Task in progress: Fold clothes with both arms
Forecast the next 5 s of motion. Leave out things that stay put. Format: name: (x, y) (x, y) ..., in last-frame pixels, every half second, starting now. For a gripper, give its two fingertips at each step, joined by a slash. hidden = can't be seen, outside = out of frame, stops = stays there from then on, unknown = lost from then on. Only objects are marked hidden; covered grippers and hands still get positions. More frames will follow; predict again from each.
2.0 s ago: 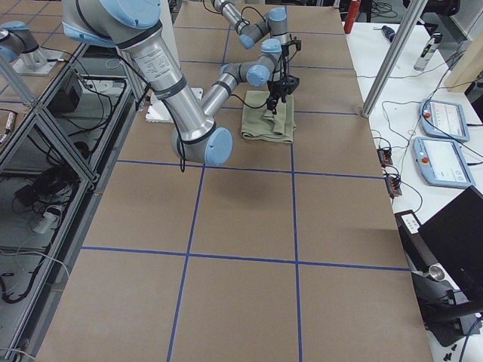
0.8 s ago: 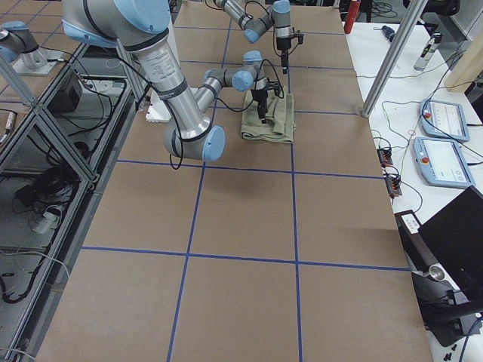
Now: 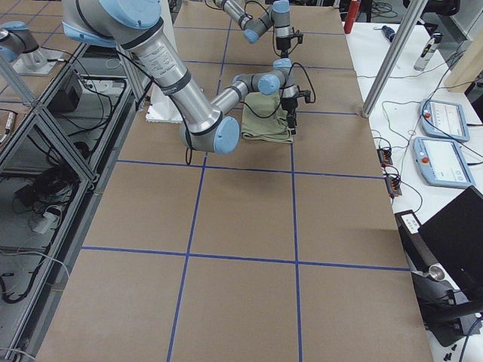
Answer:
robot's left gripper: (286, 70)/(285, 75) (286, 70)/(285, 75) (286, 70)/(285, 75) (286, 70)/(285, 75) (286, 70)/(285, 75) (286, 70)/(285, 75) (286, 70)/(284, 74) (282, 74)/(281, 78) (273, 86)/(273, 93) (279, 92)/(279, 100) (290, 90)/(292, 99)
robot's right gripper: (294, 126)/(293, 134) (308, 123)/(308, 131) (286, 107)/(286, 117) (273, 114)/(273, 123) (272, 120)/(273, 129) (283, 124)/(285, 133) (304, 129)/(304, 137) (323, 129)/(325, 138) stops

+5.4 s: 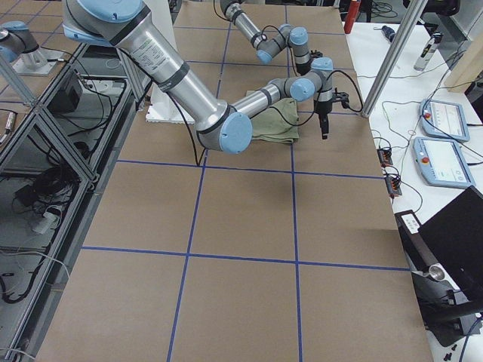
robot's left gripper: (305, 84)/(308, 93) (313, 70)/(314, 79) (314, 31)/(311, 40) outside/(306, 5) outside/(287, 0) outside outside stops
robot's right gripper: (322, 128)/(324, 139) (320, 126)/(323, 138) (326, 140)/(333, 155) (325, 178)/(337, 198) (276, 224)/(282, 250) (244, 228)/(245, 255) (246, 222)/(246, 248) stops

